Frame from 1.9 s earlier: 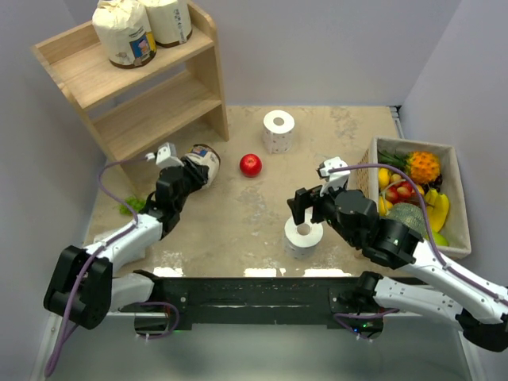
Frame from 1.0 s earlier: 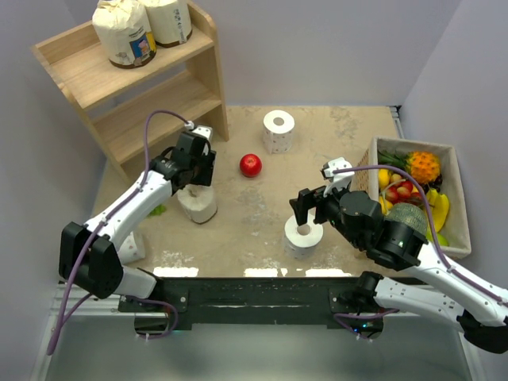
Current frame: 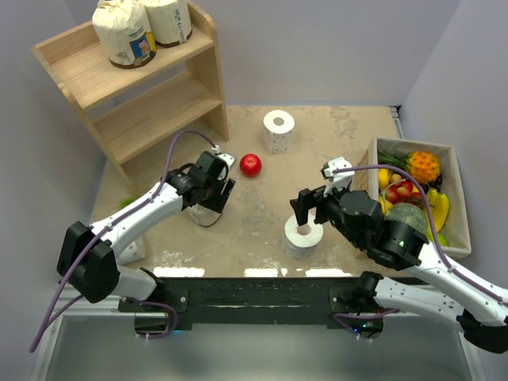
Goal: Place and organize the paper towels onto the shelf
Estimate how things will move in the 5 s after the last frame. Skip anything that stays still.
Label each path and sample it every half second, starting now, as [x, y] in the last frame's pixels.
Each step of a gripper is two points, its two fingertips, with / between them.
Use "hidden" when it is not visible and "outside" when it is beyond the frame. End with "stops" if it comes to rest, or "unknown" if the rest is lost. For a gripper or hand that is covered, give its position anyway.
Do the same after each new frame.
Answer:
cream paper-wrapped roll: [204, 207] [204, 208] [200, 183] hidden [127, 70] [108, 61] [99, 61] [87, 60] [81, 58] [73, 54] [72, 52]
robot's left gripper: [202, 197]/[221, 206] [204, 200]/[217, 207] [197, 192]/[208, 196] [176, 122]/[191, 125] [142, 72]/[159, 75] [120, 58]/[137, 60] [106, 62]/[123, 64] [91, 57]/[119, 59] [79, 44]/[113, 46] [80, 40]/[114, 43] [114, 62]/[149, 67]

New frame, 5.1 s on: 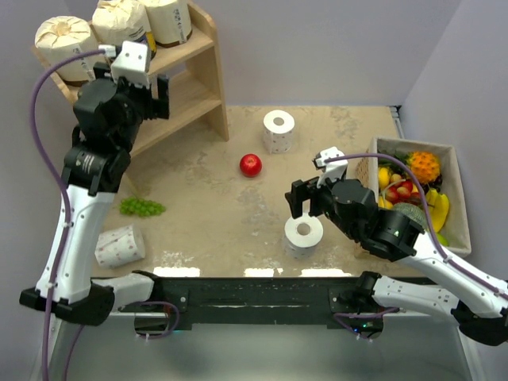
robot's left gripper: [129, 79]/[165, 86] [158, 153]/[189, 155] [136, 188]/[165, 174] [110, 211]/[130, 186] [137, 187]/[162, 175] [228, 202]/[250, 210] [290, 207]/[302, 229] [306, 221]/[315, 245] [304, 228]/[312, 249] [303, 229]/[309, 246] [303, 231]/[307, 242]
robot's right gripper: [286, 193]/[315, 181] [286, 202]/[313, 190] [285, 203]/[312, 192] [287, 202]/[314, 191] [287, 210]/[314, 203] [298, 202]/[325, 198] [334, 188]/[361, 189] [348, 185]/[375, 188] stops

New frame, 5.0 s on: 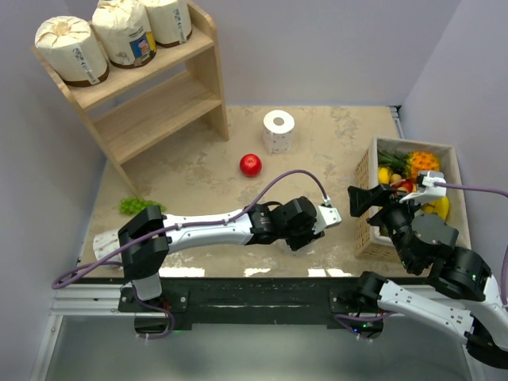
white dotted paper roll: [299, 232] [280, 198] [231, 125] [199, 88] [196, 87] [191, 85] [191, 87] [191, 84] stops
robot's left gripper: [303, 231]/[307, 241] [283, 200]/[289, 209] [224, 112]/[232, 118] [213, 89]/[221, 96] [206, 83]/[215, 93] [202, 74]/[214, 86] [214, 83]/[225, 94] [205, 93]/[212, 100] [199, 90]/[205, 97] [198, 86]/[206, 93] [222, 85]/[246, 104]
robot's right gripper: [349, 185]/[376, 189] [350, 185]/[377, 189] [344, 187]/[371, 189] [341, 186]/[369, 187] [341, 184]/[369, 186] [340, 184]/[368, 185] [329, 185]/[357, 185] [328, 185]/[356, 184] [328, 185]/[356, 184] [328, 185]/[356, 184] [313, 182]/[343, 180]

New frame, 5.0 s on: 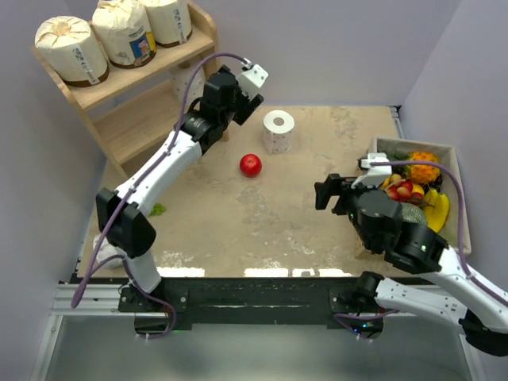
white dotted paper roll: [279, 131] [279, 131] [279, 131] [279, 131] [279, 135] [291, 159] [267, 197] [245, 215] stops
robot's left gripper: [221, 86]/[243, 104] [223, 134]/[248, 151] [206, 136]/[234, 150] [206, 136]/[233, 149] [206, 136]/[234, 150] [207, 136]/[234, 150] [207, 137]/[234, 151] [206, 139]/[234, 152] [220, 152]/[246, 168] [248, 199]/[268, 216] [248, 207]/[266, 221]
robot's right gripper: [315, 182]/[345, 181] [303, 148]/[331, 151] [290, 117]/[314, 122] [280, 123]/[301, 127] [282, 124]/[294, 127] [299, 148]/[309, 149] [264, 194]/[275, 192] [246, 202]/[261, 200] [270, 180]/[291, 178] [318, 171]/[341, 172] [319, 172]/[343, 173]

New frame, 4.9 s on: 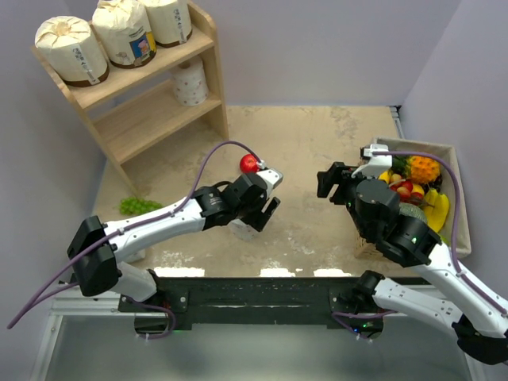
white dotted paper roll: [245, 216] [245, 217] [221, 176] [182, 108] [162, 100] [161, 98] stops
robot's left gripper: [248, 206]/[266, 220] [249, 213]/[260, 222] [239, 193]/[247, 200] [191, 107]/[201, 112] [170, 97]/[180, 102] [168, 93]/[182, 100] [165, 82]/[182, 90] [166, 127]/[194, 131] [131, 191]/[151, 175] [94, 225]/[104, 200] [90, 250]/[95, 223]
robot's right gripper: [319, 172]/[343, 173] [318, 176]/[342, 178] [312, 181]/[336, 181] [294, 189]/[324, 186] [296, 190]/[326, 186] [297, 188]/[326, 184] [297, 188]/[327, 184] [293, 190]/[322, 186] [280, 195]/[308, 190] [273, 200]/[299, 193] [265, 206]/[290, 199]

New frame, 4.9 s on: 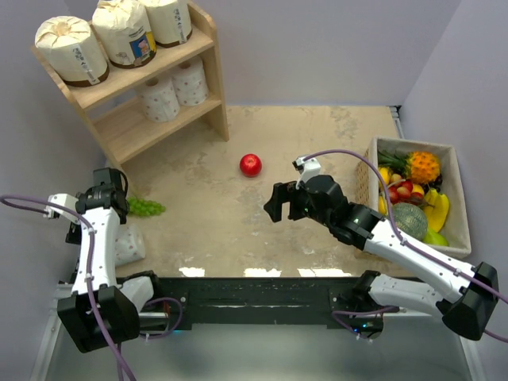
white dotted paper roll: [120, 246] [120, 246] [121, 246] [133, 243] [162, 234] [186, 234] [190, 227] [187, 228] [185, 227] [183, 227] [180, 225]
robot's left gripper: [91, 246]/[96, 220] [87, 253]/[89, 224] [91, 256]/[93, 229] [105, 251]/[112, 226] [139, 235]/[151, 215] [160, 234]/[174, 214] [145, 217]/[162, 196] [135, 202]/[157, 186] [135, 202]/[158, 187] [133, 203]/[157, 189] [131, 201]/[156, 188]
robot's right gripper: [265, 206]/[290, 199] [263, 207]/[288, 200] [266, 208]/[291, 200] [266, 209]/[290, 201] [262, 209]/[287, 202] [230, 220]/[249, 219] [204, 234]/[221, 238] [190, 228]/[205, 231] [188, 229]/[203, 233] [185, 227]/[198, 231] [188, 227]/[195, 228]

